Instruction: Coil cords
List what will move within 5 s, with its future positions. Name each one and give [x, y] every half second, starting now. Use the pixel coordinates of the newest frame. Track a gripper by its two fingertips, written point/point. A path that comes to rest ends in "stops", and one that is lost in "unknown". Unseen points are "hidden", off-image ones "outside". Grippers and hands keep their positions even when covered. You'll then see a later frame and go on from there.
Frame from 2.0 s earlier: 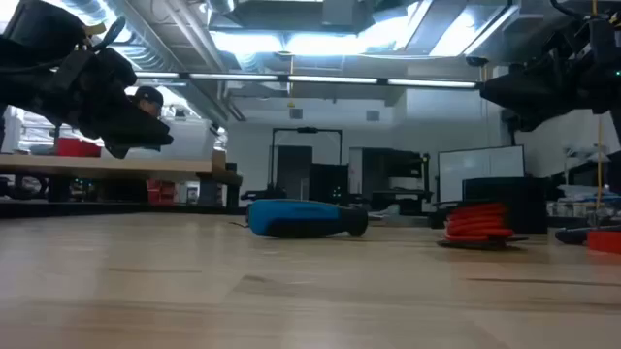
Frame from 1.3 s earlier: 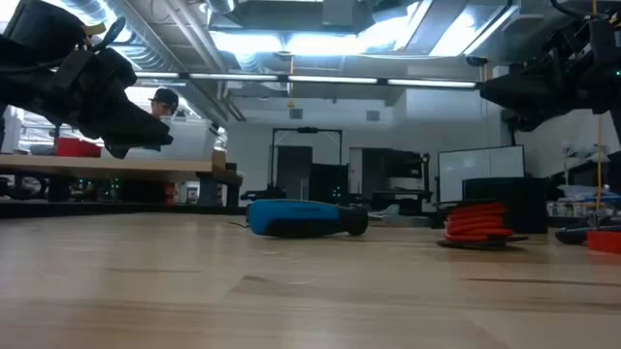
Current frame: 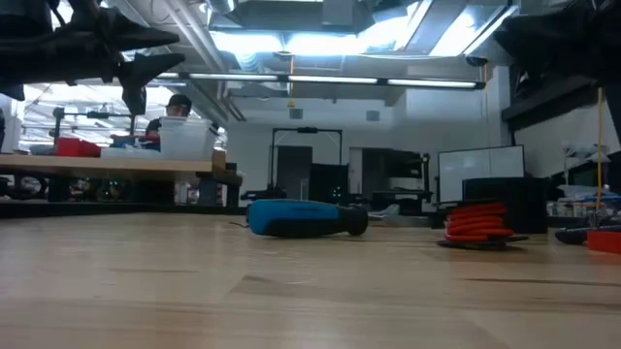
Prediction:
black spool: [478, 224] [478, 224] [478, 224] [478, 224] [479, 224] [482, 226] [478, 225] [389, 166] [317, 70] [293, 16] [270, 62]
red cord: [477, 222] [477, 222] [477, 222] [477, 222] [478, 223] [478, 225] [473, 224] [387, 169] [315, 74] [293, 17] [270, 68]
robot's left gripper: [185, 59]/[180, 43] [185, 74]/[181, 56] [185, 79]/[181, 62] [184, 86]/[181, 69] [184, 94]/[181, 77] [184, 94]/[181, 77] [182, 103]/[180, 87] [182, 103]/[180, 87] [187, 88]/[185, 71] [200, 87]/[198, 75] [222, 82]/[221, 70]
robot's right gripper: [502, 22]/[493, 34] [493, 8]/[484, 22] [458, 76]/[455, 88] [492, 154]/[490, 168] [510, 188]/[507, 203] [492, 205]/[491, 218] [487, 208]/[486, 215] [415, 154]/[415, 155] [342, 63]/[342, 63] [308, 56]/[308, 56] [289, 34]/[289, 34]

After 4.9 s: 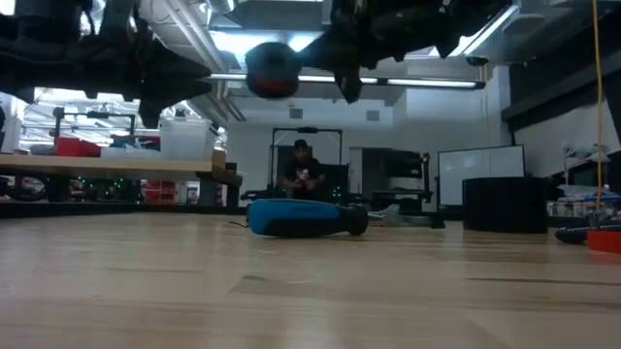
black spool: [272, 70] [265, 32] [275, 67] [280, 85] [278, 79] [275, 71] [272, 62] [271, 59] stops
red cord: [272, 76] [261, 38] [274, 72] [280, 89] [278, 83] [275, 75] [272, 67] [271, 65] stops
robot's left gripper: [212, 87]/[211, 75] [259, 66]/[260, 55] [248, 77]/[253, 70] [251, 68]/[253, 59] [251, 67]/[253, 58] [252, 63]/[253, 58] [252, 63]/[253, 59] [254, 53]/[254, 52] [251, 36]/[251, 36] [255, 43]/[255, 36] [255, 42]/[255, 36]
robot's right gripper: [293, 56]/[293, 56] [292, 32]/[292, 32] [301, 77]/[301, 77] [298, 72]/[298, 72] [298, 68]/[298, 68] [293, 53]/[293, 53] stops

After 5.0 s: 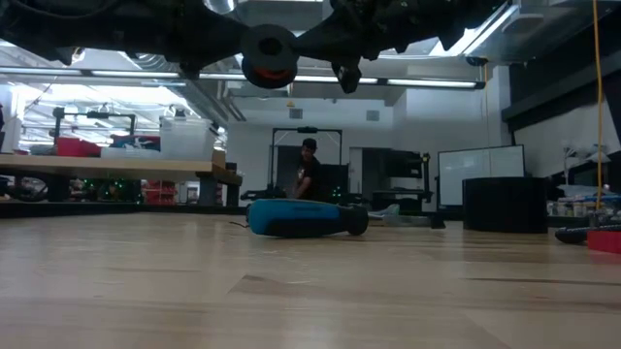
black spool: [270, 56] [270, 58] [270, 54] [269, 53] [273, 63] [275, 72] [274, 63] [274, 53] [274, 52] [281, 86] [282, 87]
red cord: [270, 62] [270, 64] [270, 60] [269, 59] [272, 69] [274, 78] [274, 68] [275, 59] [275, 58] [282, 91] [283, 91]
robot's left gripper: [255, 42]/[255, 36] [255, 41]/[255, 36] [255, 37]/[255, 32] [257, 32]/[256, 27] [275, 47]/[275, 44] [273, 55]/[273, 55] [275, 50]/[276, 49] [283, 34]/[283, 34] [288, 28]/[289, 28] [278, 31]/[283, 26] [260, 62]/[261, 50]
robot's right gripper: [292, 50]/[292, 50] [292, 52]/[292, 52] [292, 48]/[292, 48] [292, 46]/[292, 46] [295, 53]/[295, 53] [295, 55]/[295, 55] [294, 51]/[294, 51] [294, 49]/[294, 49] [294, 54]/[294, 54] [301, 84]/[301, 84] [302, 86]/[302, 86]

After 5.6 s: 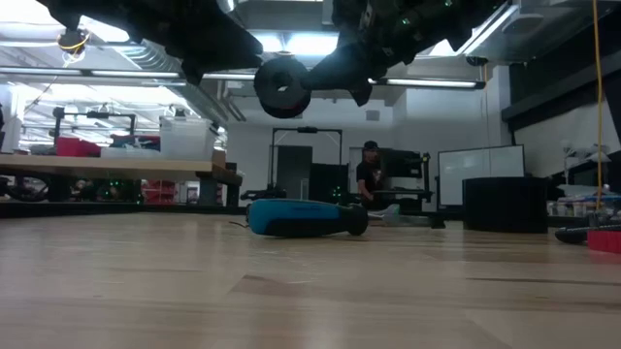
black spool: [282, 87] [279, 81] [277, 74] [274, 68] [275, 62] [277, 57] [278, 52] [281, 43] [281, 40] [286, 58] [294, 78]
red cord: [283, 91] [282, 86] [281, 80] [280, 75] [276, 72] [271, 68] [268, 67] [270, 57] [271, 54] [271, 65] [280, 83]
robot's left gripper: [260, 63]/[261, 52] [259, 66]/[260, 55] [259, 64]/[260, 55] [260, 60]/[260, 60] [242, 98]/[242, 98] [262, 52]/[262, 52] [264, 43]/[264, 43] [266, 30]/[266, 30] [267, 28]/[267, 28] [268, 29]/[268, 23] [265, 41]/[267, 30]
robot's right gripper: [304, 86]/[304, 86] [306, 83]/[306, 83] [297, 61]/[297, 61] [296, 63]/[296, 65] [302, 51]/[303, 52] [312, 62]/[312, 65] [311, 50]/[312, 62] [299, 24]/[299, 40] [300, 29]/[300, 32] [306, 45]/[306, 45] [317, 70]/[317, 70]

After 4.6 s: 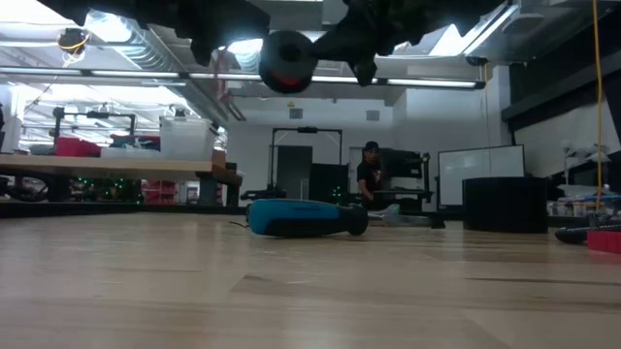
black spool: [287, 62] [295, 80] [299, 89] [303, 98] [297, 86] [292, 72] [285, 41] [270, 1] [273, 0] [277, 0] [321, 49]
red cord: [271, 67] [281, 86] [285, 96] [288, 102] [282, 93] [279, 80] [282, 54] [274, 31] [274, 40] [275, 50] [293, 71]
robot's left gripper: [267, 31]/[268, 22] [263, 51]/[265, 40] [248, 84]/[251, 70] [248, 84]/[250, 69] [248, 84]/[251, 70] [249, 79]/[250, 76] [269, 44]/[269, 44] [271, 44]/[271, 44] [278, 27]/[278, 27] [274, 46]/[274, 46] [234, 106]/[234, 106]
robot's right gripper: [310, 55]/[310, 56] [318, 74]/[318, 74] [317, 78]/[317, 78] [322, 89]/[322, 89] [317, 77]/[317, 77] [315, 70]/[315, 70] [310, 23]/[310, 23] outside outside outside [321, 39]/[321, 39]

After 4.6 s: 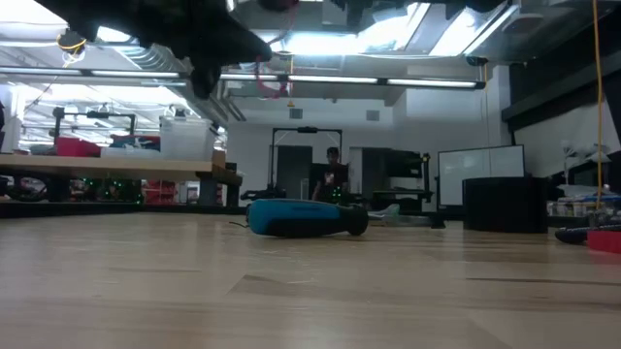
black spool: [278, 0] [332, 61] [387, 122] [328, 4] [329, 28] [330, 52] [331, 77] [346, 42] [361, 7] hidden hidden
red cord: [275, 51] [297, 76] [320, 101] [300, 24] [292, 41] [284, 57] [277, 74] [288, 44] [299, 15] [274, 43] [270, 68]
robot's left gripper: [268, 54]/[268, 54] [226, 118]/[226, 118] [248, 68]/[248, 68] [274, 15]/[274, 15] [278, 32]/[278, 32] [266, 65]/[266, 65] [236, 60]/[236, 60] outside outside [259, 62]/[259, 62] [239, 58]/[239, 58]
robot's right gripper: outside [334, 54]/[334, 54] [401, 104]/[401, 104] outside outside outside [347, 64]/[347, 64] [394, 73]/[394, 73] outside outside [325, 30]/[325, 30]

